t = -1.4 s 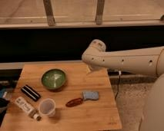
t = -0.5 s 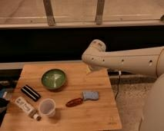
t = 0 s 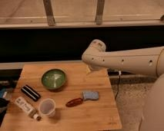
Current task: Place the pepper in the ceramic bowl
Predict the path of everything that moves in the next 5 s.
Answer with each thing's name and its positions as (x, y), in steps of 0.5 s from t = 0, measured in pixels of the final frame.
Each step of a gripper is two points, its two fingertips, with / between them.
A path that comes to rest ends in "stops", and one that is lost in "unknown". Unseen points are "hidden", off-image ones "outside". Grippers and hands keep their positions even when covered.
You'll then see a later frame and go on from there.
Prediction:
robot's right gripper: (88, 74)/(105, 68) (88, 73)/(105, 67) (88, 73)/(105, 67) (79, 77)/(94, 68) (74, 84)/(89, 73) (70, 87)/(84, 74) (69, 97)/(82, 83) (70, 100)/(81, 85) (65, 102)/(76, 88) (66, 105)/(76, 91) (66, 105)/(76, 91)

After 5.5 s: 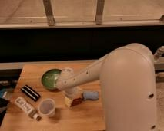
dark red pepper: (74, 102) (74, 102) (76, 102) (76, 101) (76, 97) (77, 90) (73, 83) (69, 79) (66, 76) (59, 74) (54, 72)
robot's right gripper: (69, 106)/(79, 91) (70, 107)/(80, 93) (72, 106)/(79, 96) (75, 102)/(76, 100) (75, 98)/(76, 97) (76, 90)/(77, 89) (73, 83)/(73, 82) (68, 78)/(69, 77) (64, 75)/(65, 74) (59, 73)/(59, 72) (51, 74)/(52, 72)

